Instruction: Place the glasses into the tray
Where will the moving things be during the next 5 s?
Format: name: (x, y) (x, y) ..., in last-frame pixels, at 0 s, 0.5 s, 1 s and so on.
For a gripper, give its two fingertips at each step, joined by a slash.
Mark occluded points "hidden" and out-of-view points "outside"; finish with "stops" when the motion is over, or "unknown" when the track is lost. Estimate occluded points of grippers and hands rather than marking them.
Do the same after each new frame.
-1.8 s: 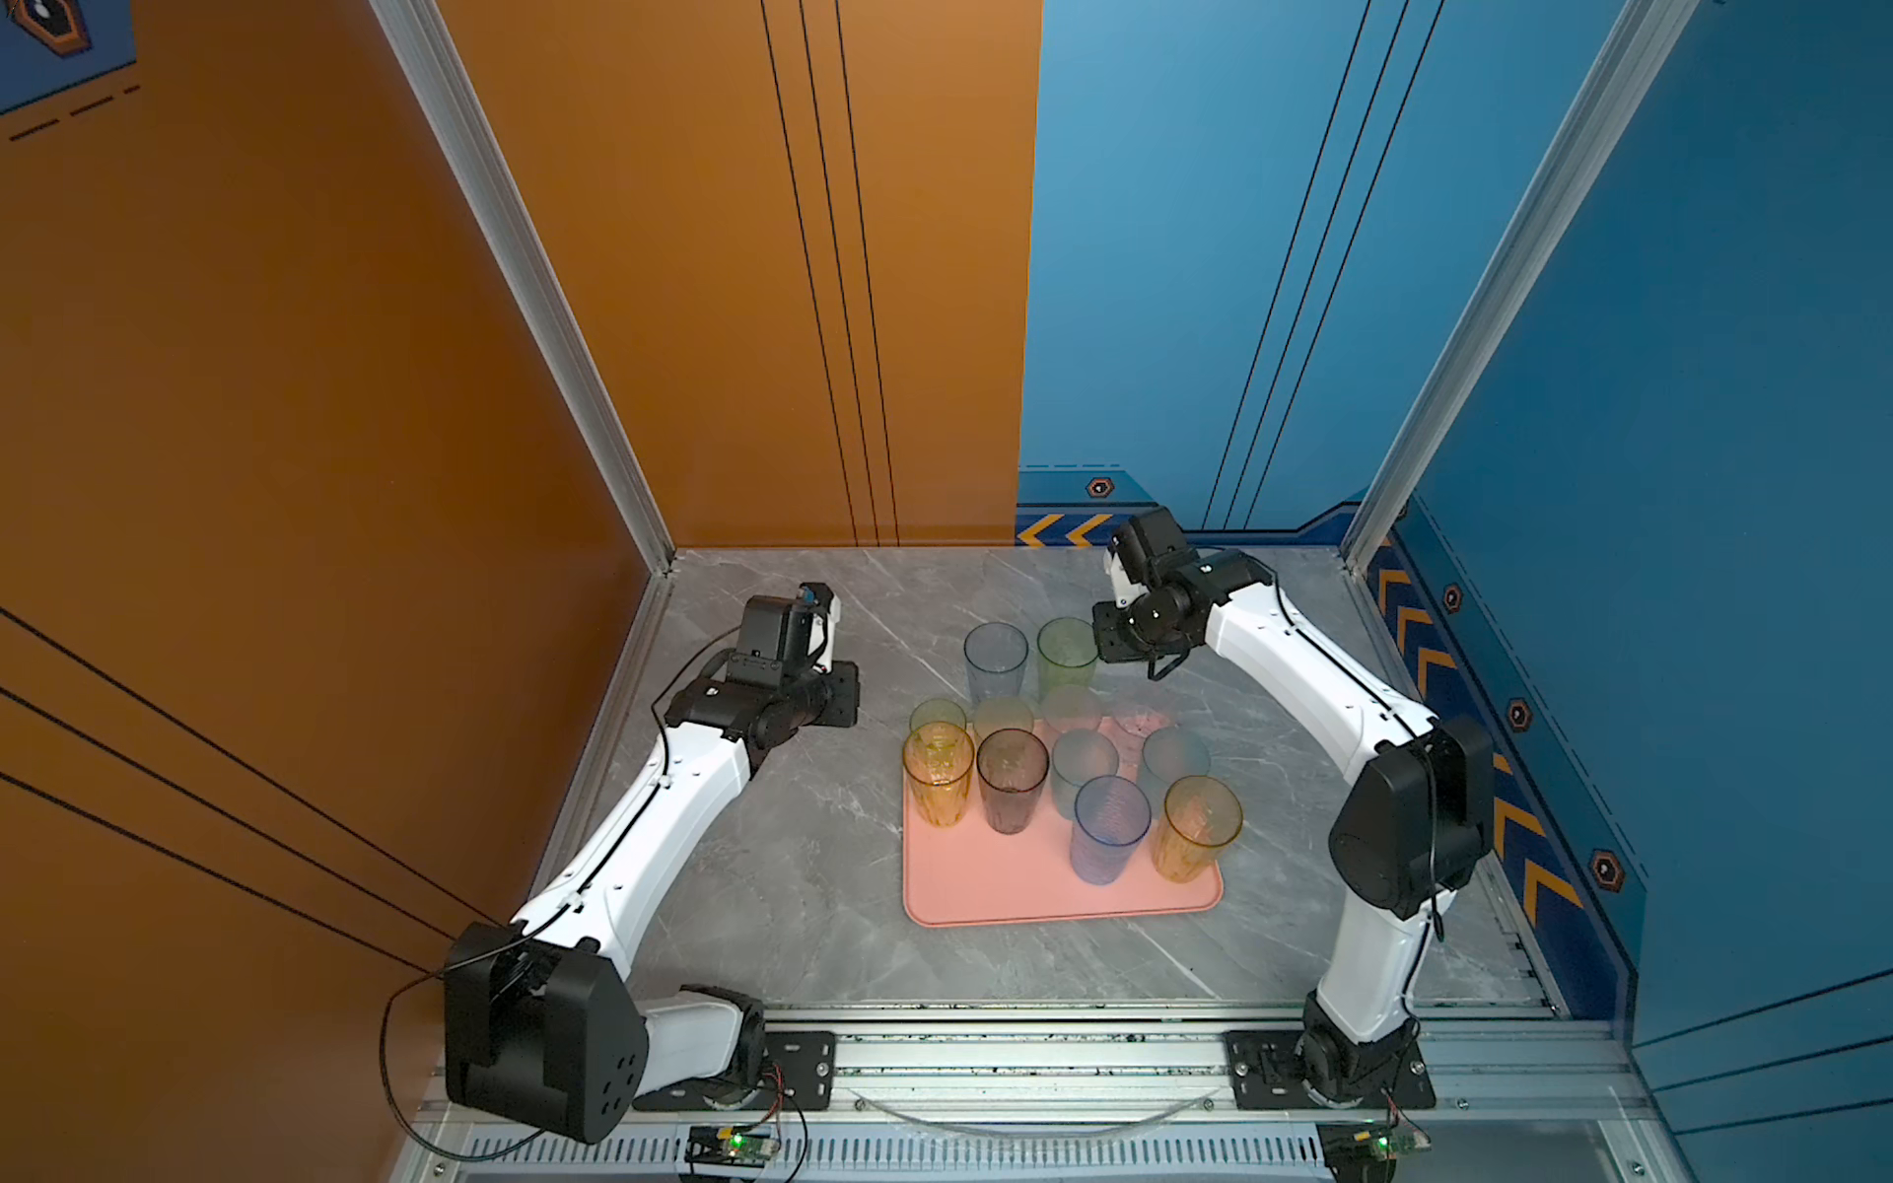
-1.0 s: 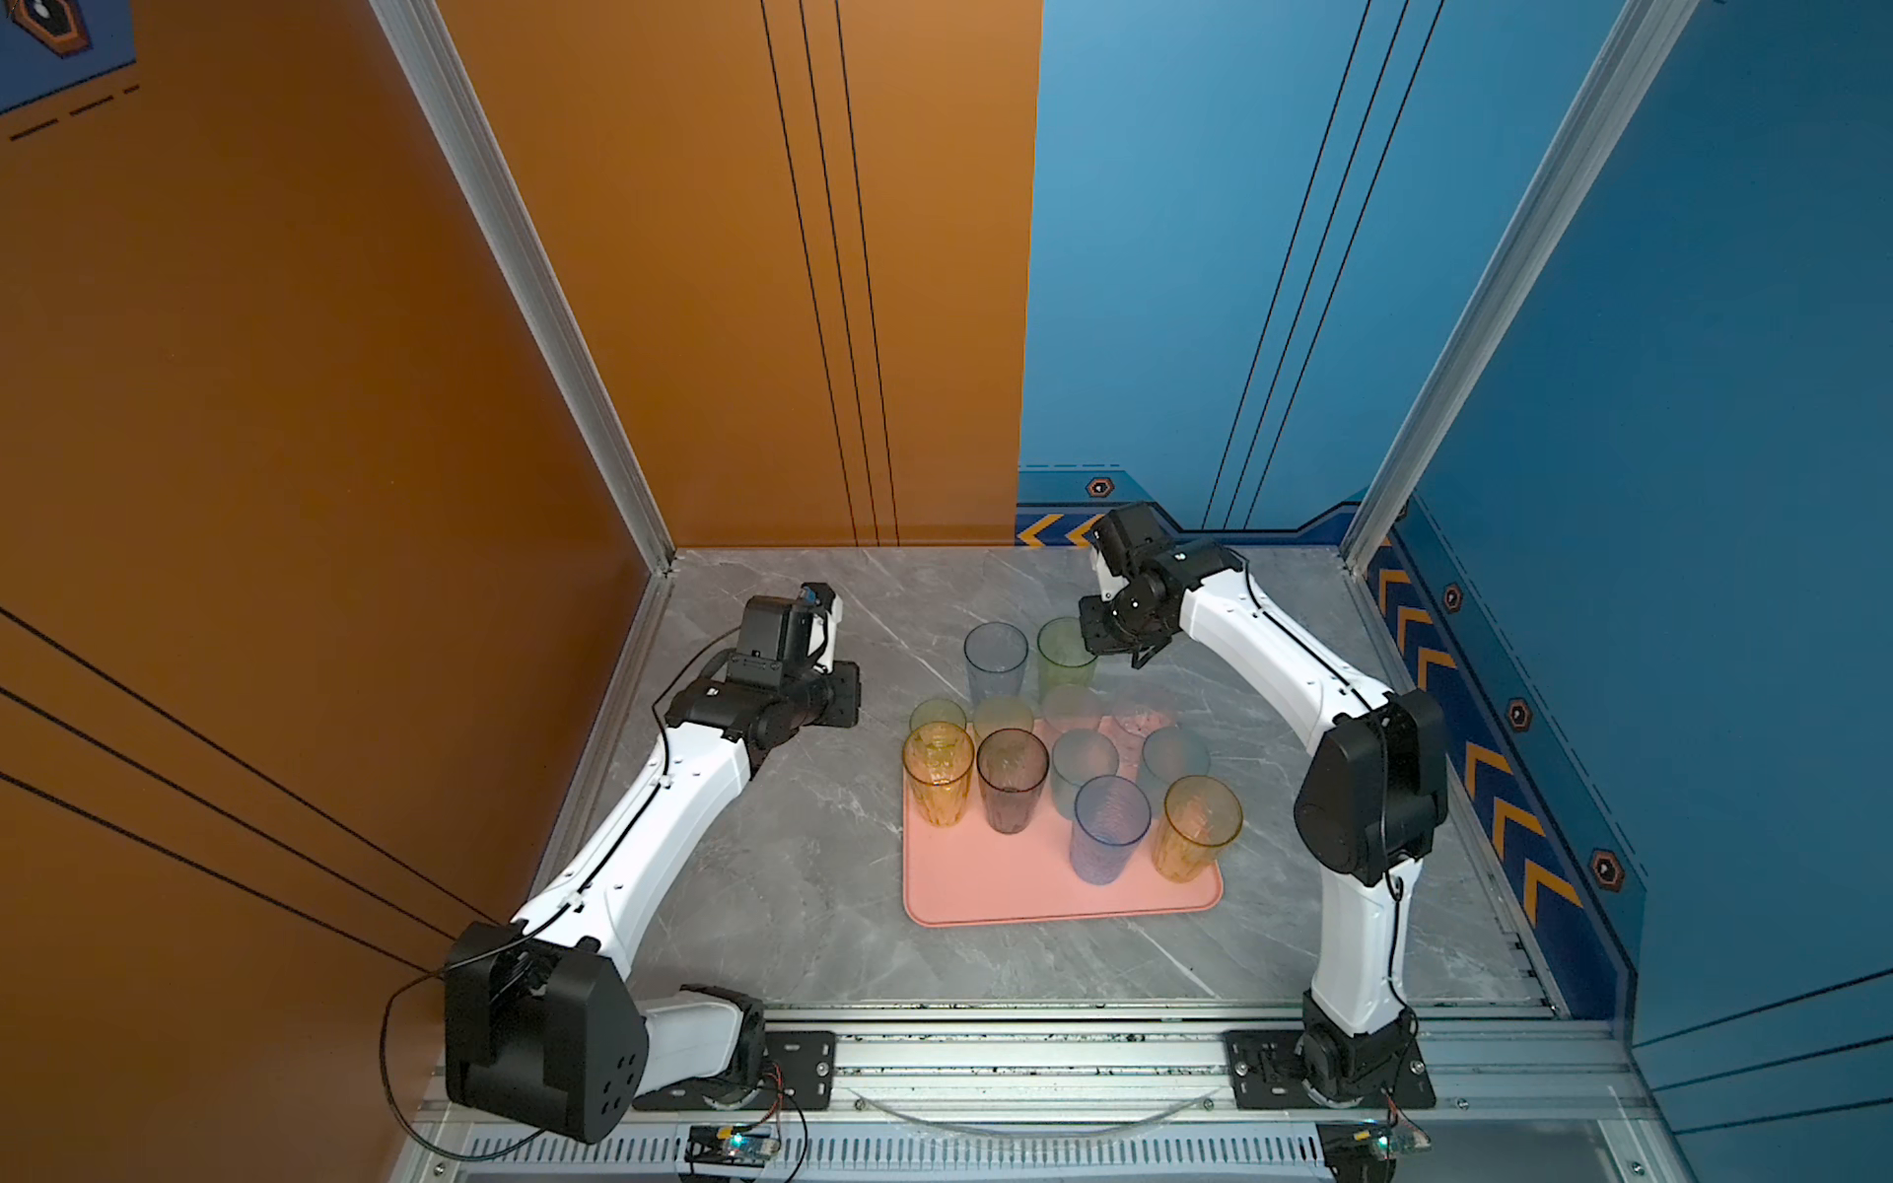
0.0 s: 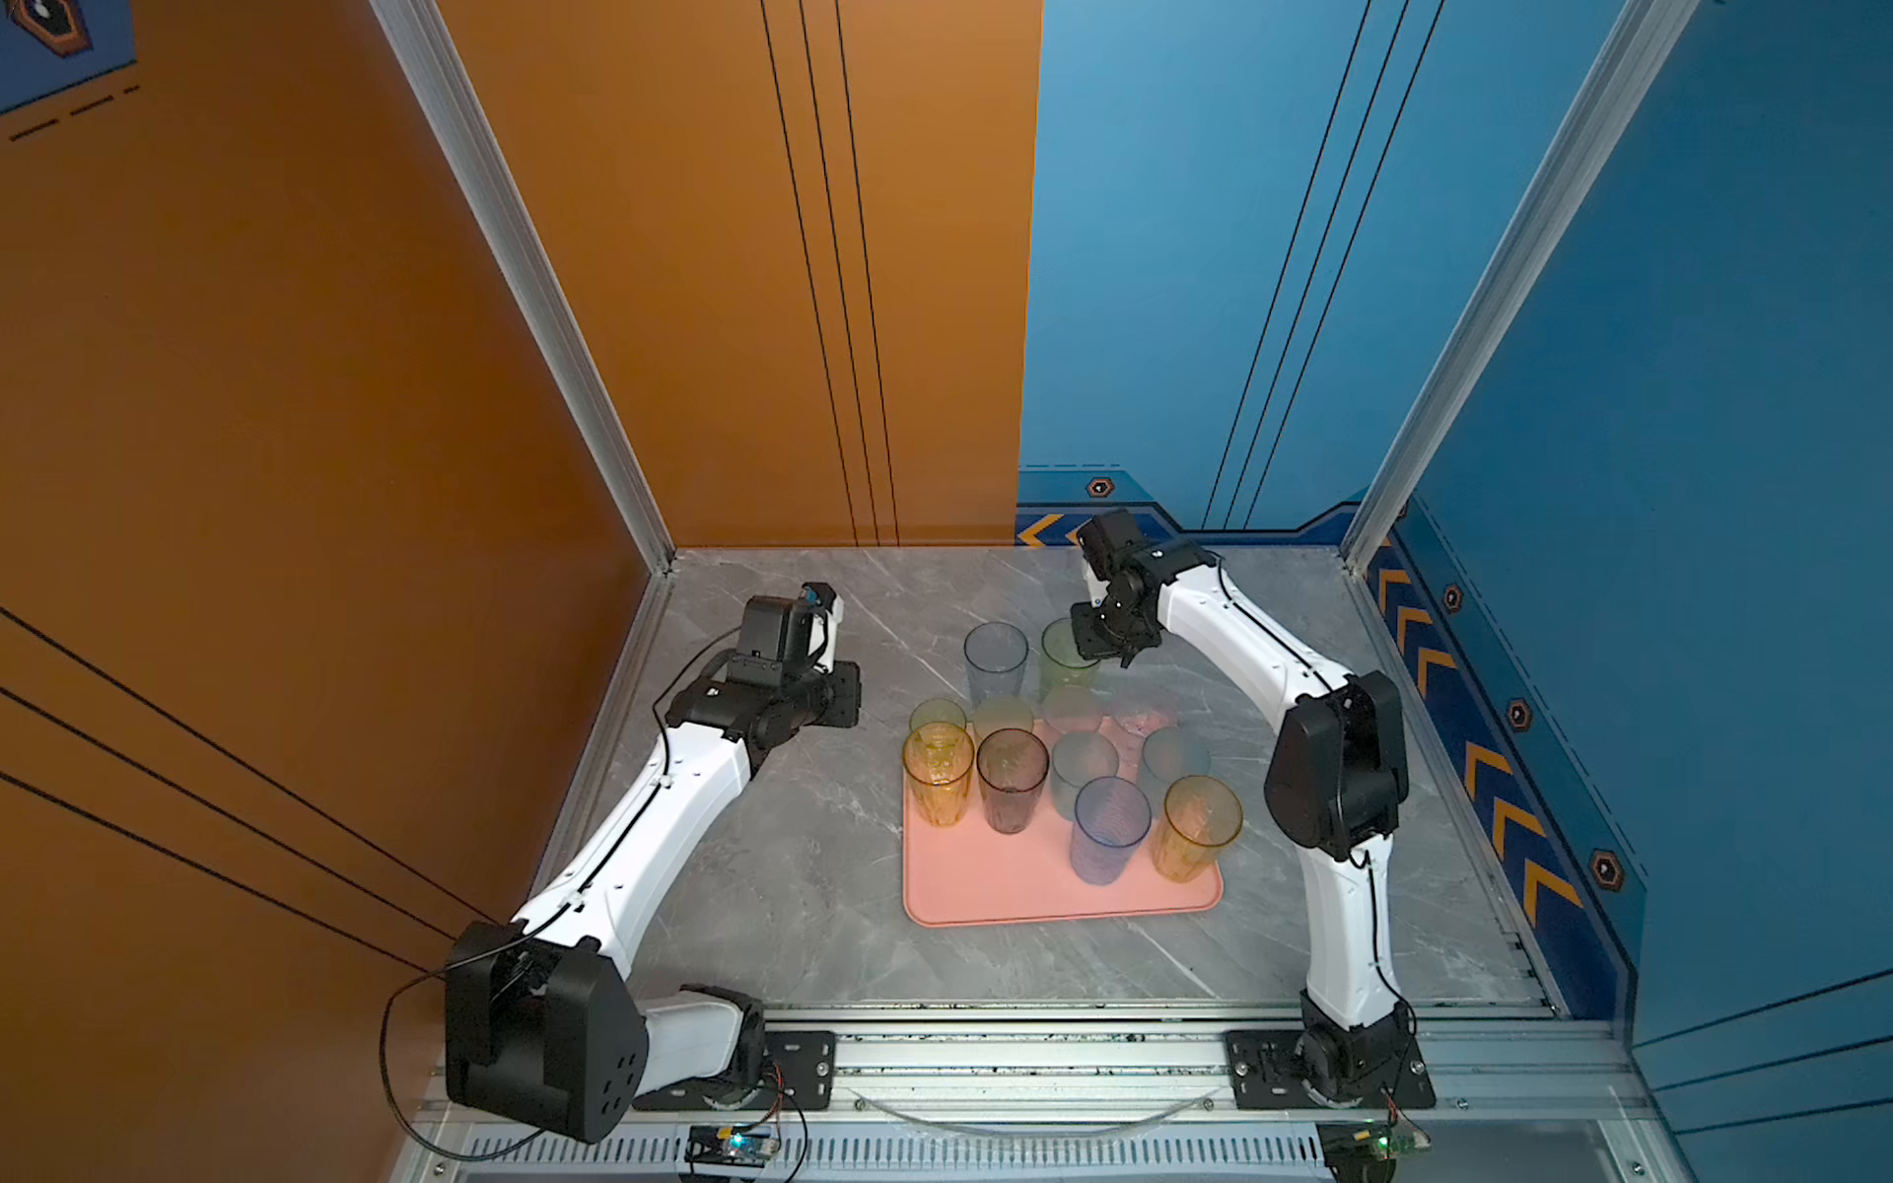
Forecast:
green translucent glass: (1065, 662) (1068, 657) (1080, 630) (1136, 621) (1079, 774) (1041, 863) (1034, 854) stops
robot's right gripper: (1093, 648)/(1101, 647) (1101, 644)/(1102, 644) (1115, 620)/(1116, 620) (1186, 613)/(1187, 613) (1094, 792)/(1094, 791) (1058, 825)/(1058, 825) (1050, 824)/(1051, 824) (1047, 806)/(1048, 806) stops

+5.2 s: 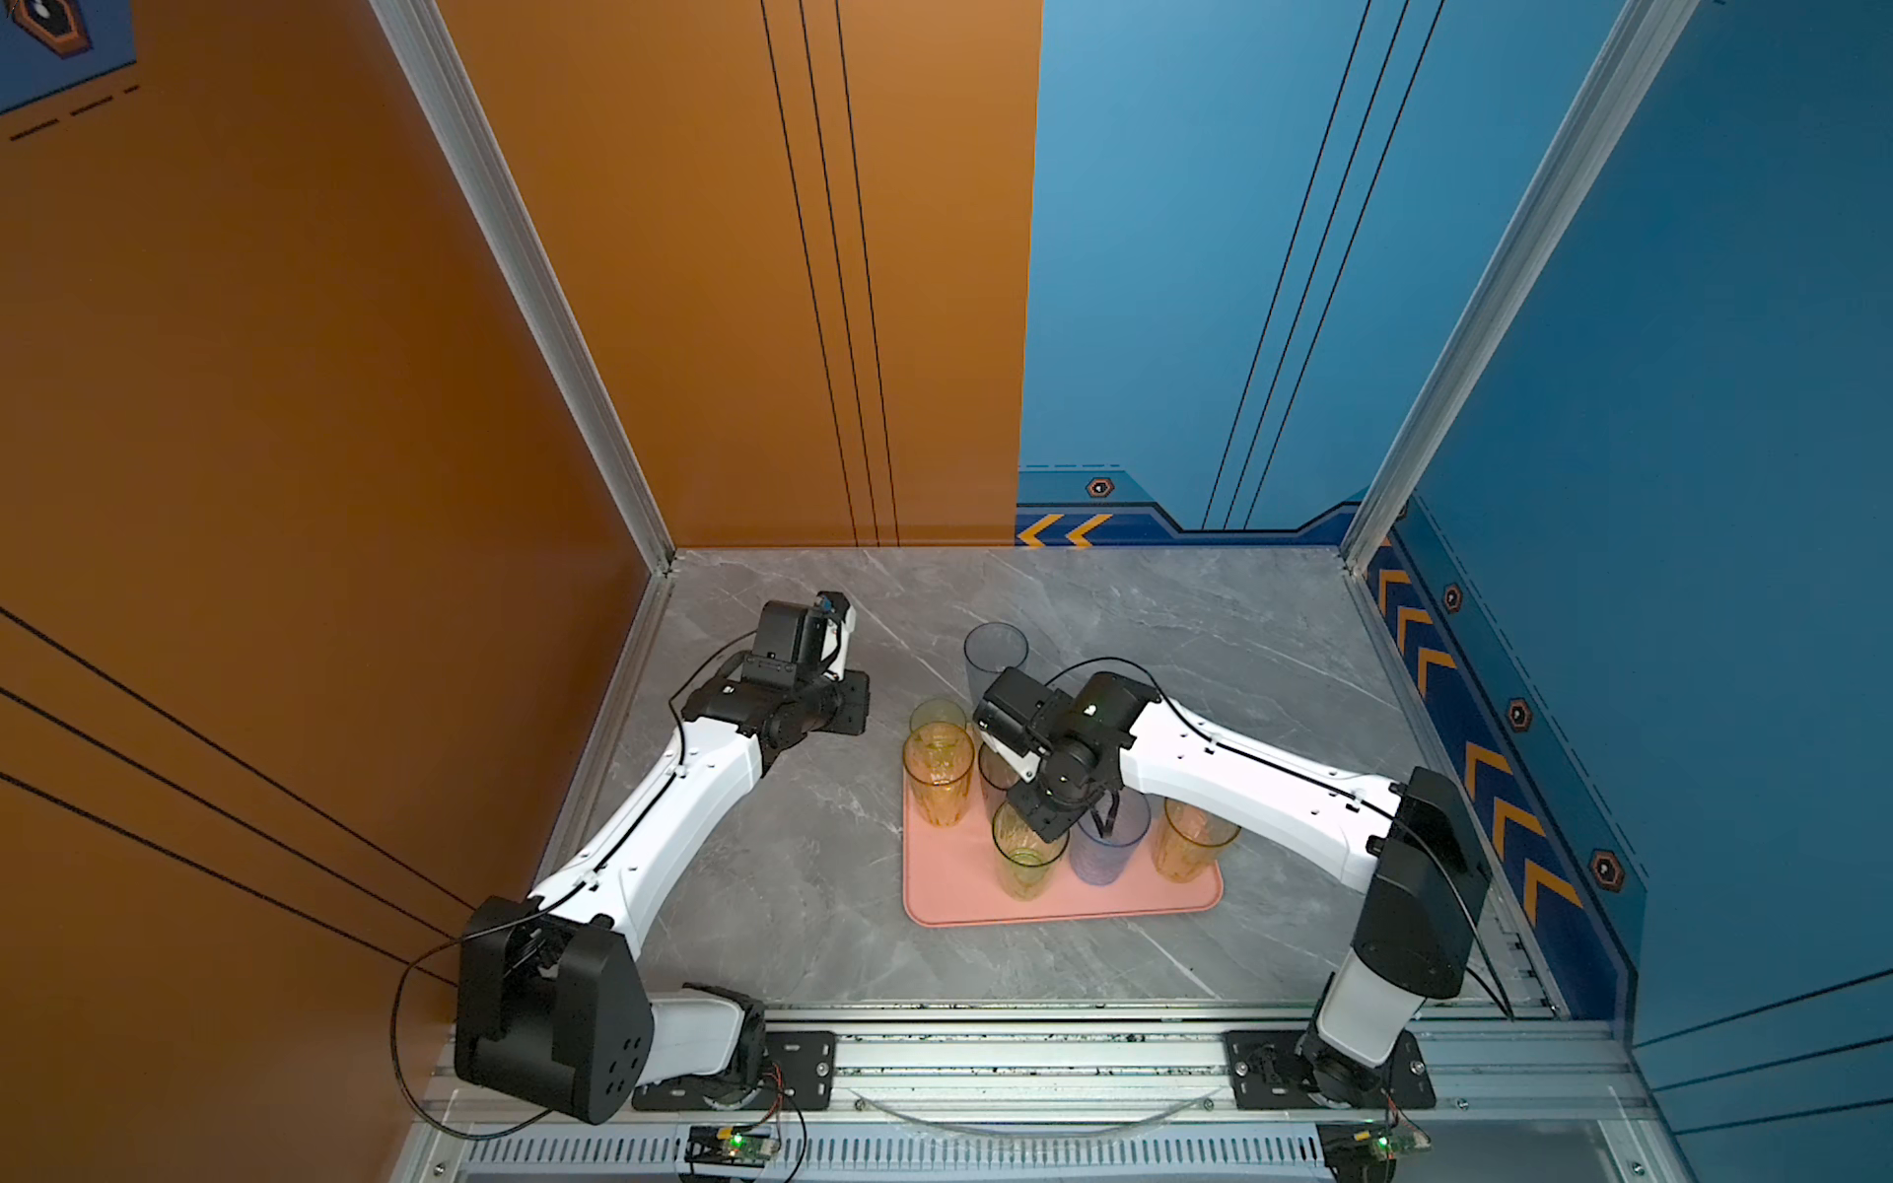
robot's left gripper: (851, 694)/(861, 694) (851, 694)/(861, 695) (851, 694)/(861, 696) (898, 647)/(907, 649) (945, 657)/(954, 659) (958, 643)/(967, 645) stops
robot's right gripper: (1043, 814)/(1055, 803) (1043, 813)/(1060, 798) (1061, 791)/(1083, 772) (1175, 703)/(1208, 696) (1177, 690)/(1209, 686) stops

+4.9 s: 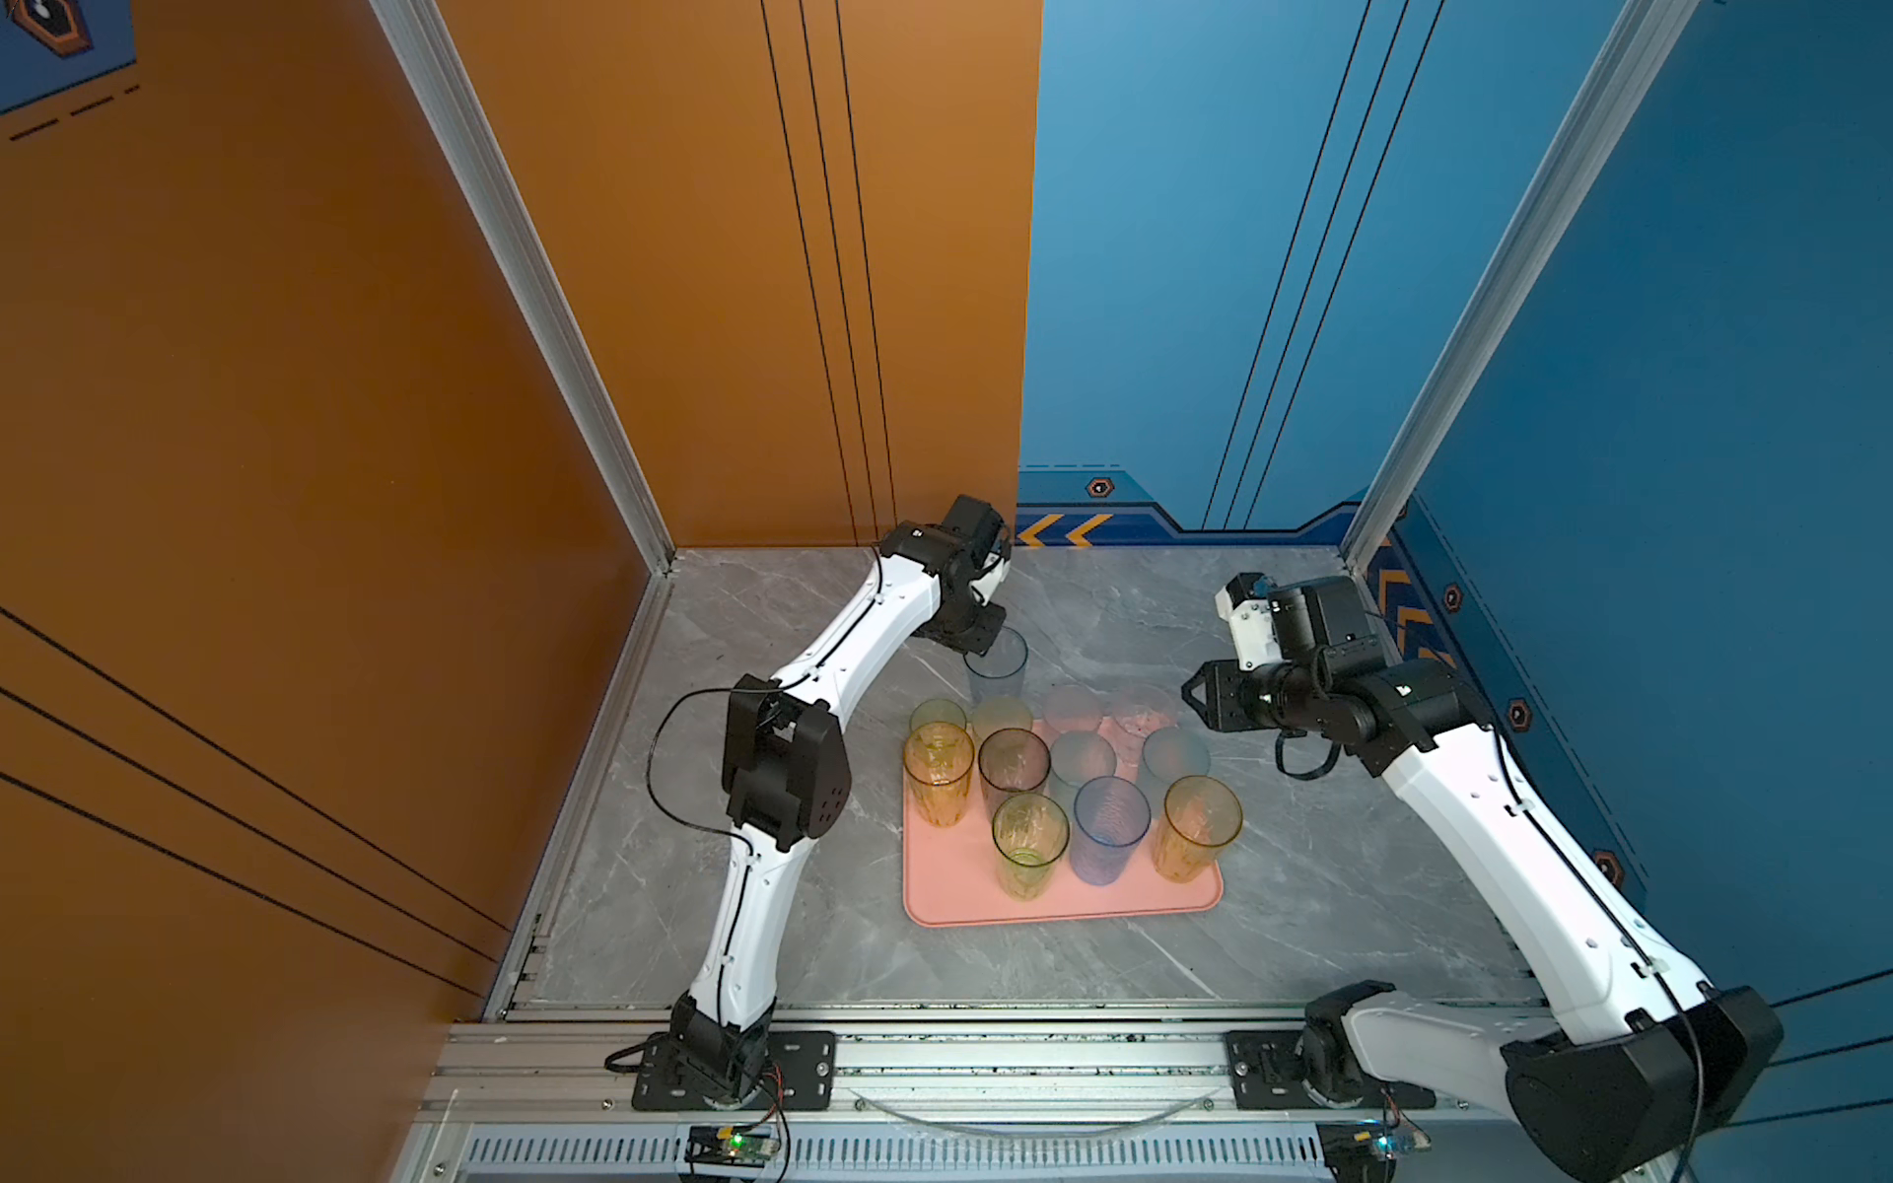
blue-grey translucent glass: (997, 665) (991, 662) (964, 615) (869, 673) (862, 777) (920, 858) (946, 859) stops
robot's left gripper: (973, 644)/(974, 644) (969, 641)/(971, 641) (937, 600)/(938, 600) (808, 620)/(811, 621) (831, 755)/(833, 757) (897, 841)/(899, 843) (918, 827)/(919, 828) stops

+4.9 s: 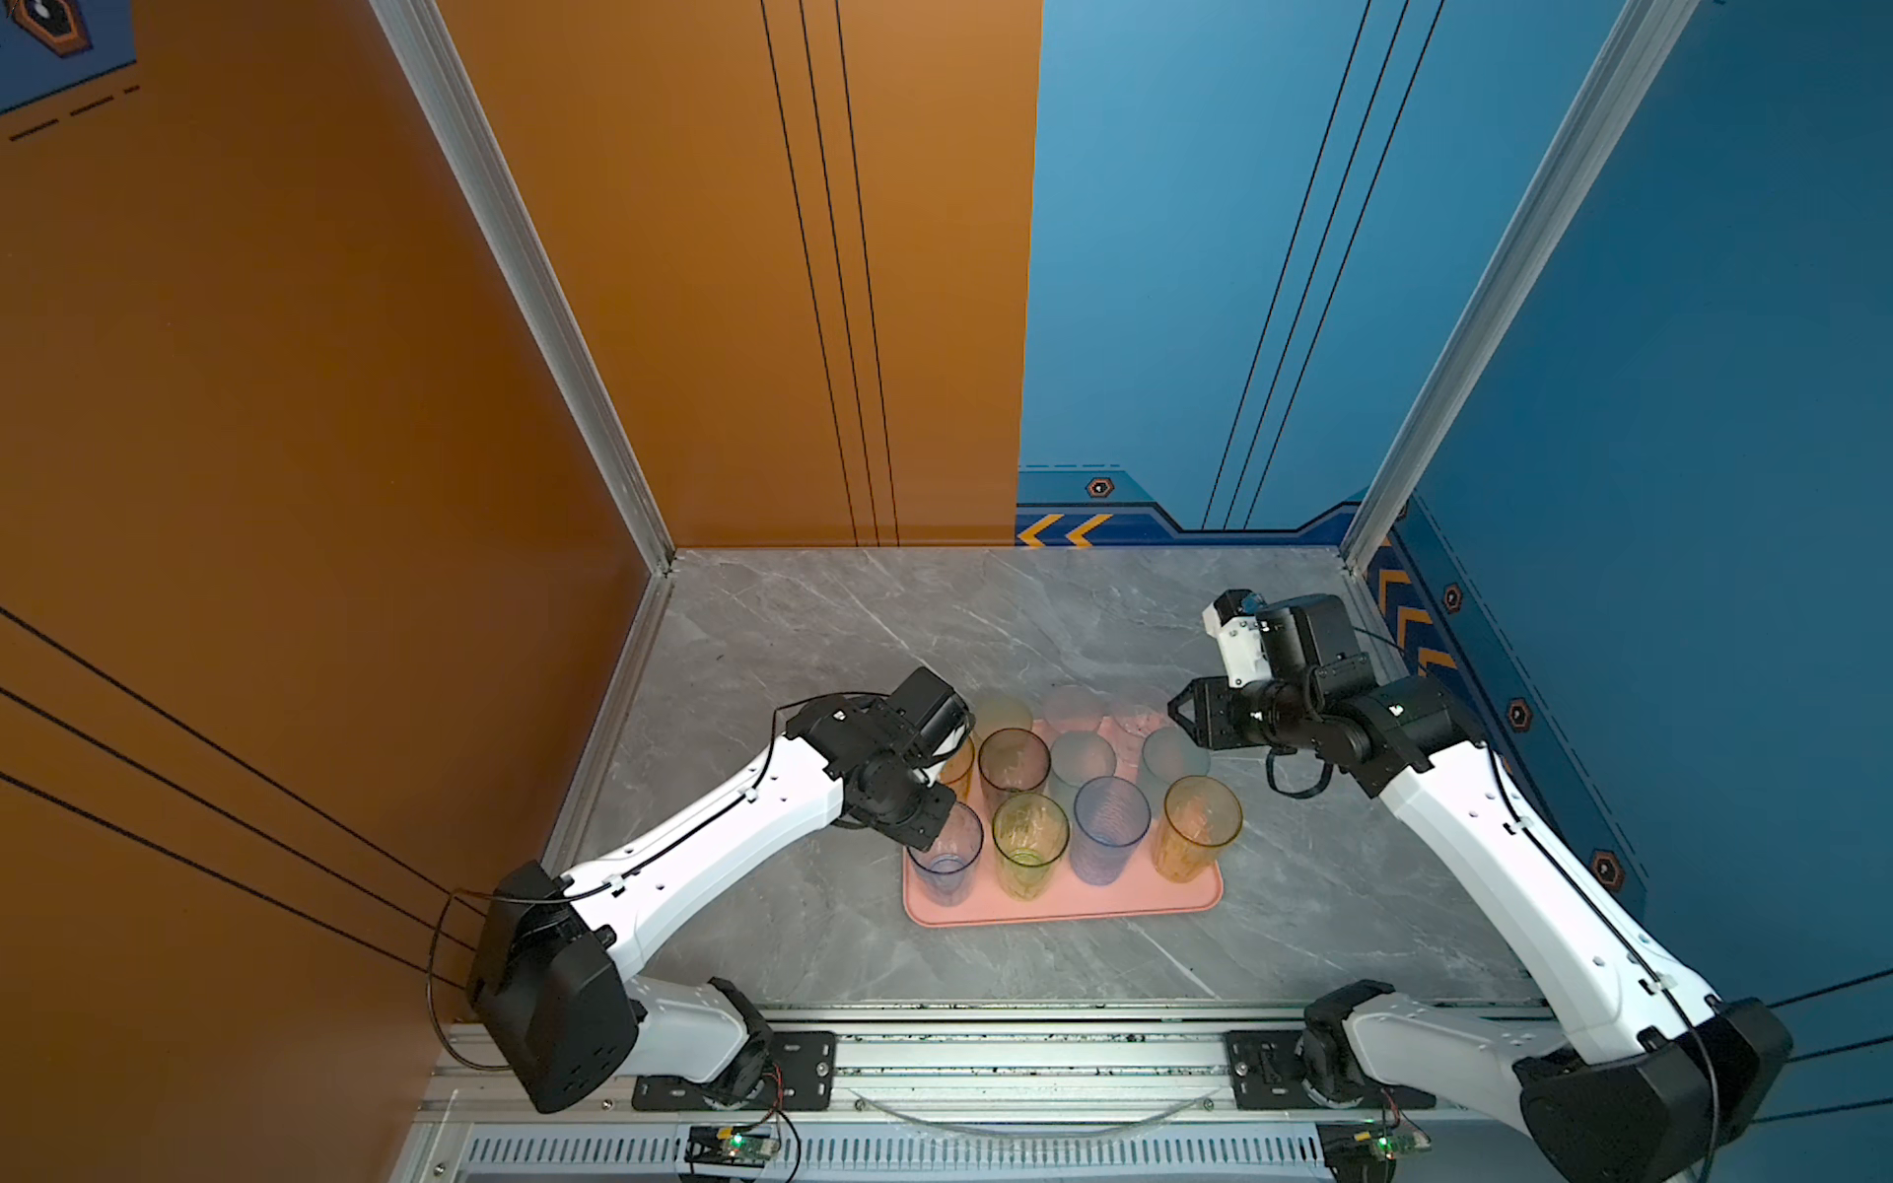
robot's left gripper: (915, 821)/(921, 824) (912, 817)/(924, 823) (906, 804)/(918, 810) (835, 720)/(865, 724) (711, 695)/(781, 673) (720, 716)/(790, 704) (759, 739)/(828, 741) (754, 714)/(824, 714) (750, 712)/(820, 712) stops
robot's right gripper: (1174, 708)/(1204, 706) (1174, 708)/(1205, 706) (1174, 705)/(1206, 703) (1178, 701)/(1214, 699) (1198, 699)/(1241, 703) (1223, 711)/(1269, 718) (1242, 718)/(1292, 728) (1269, 732)/(1327, 747) (1261, 718)/(1317, 731) (1241, 699)/(1313, 712) (1241, 699)/(1314, 712)

